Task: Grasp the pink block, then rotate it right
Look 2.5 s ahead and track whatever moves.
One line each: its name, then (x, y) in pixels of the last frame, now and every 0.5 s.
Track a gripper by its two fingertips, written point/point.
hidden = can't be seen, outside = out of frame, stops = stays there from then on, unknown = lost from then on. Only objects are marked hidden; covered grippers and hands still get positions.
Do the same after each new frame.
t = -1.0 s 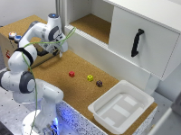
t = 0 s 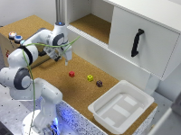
gripper: (67, 61)/(61, 55) (71, 67)/(64, 62) (74, 71)/(66, 67) (75, 73)/(68, 69) (74, 72)/(71, 70) (73, 69)/(71, 67)

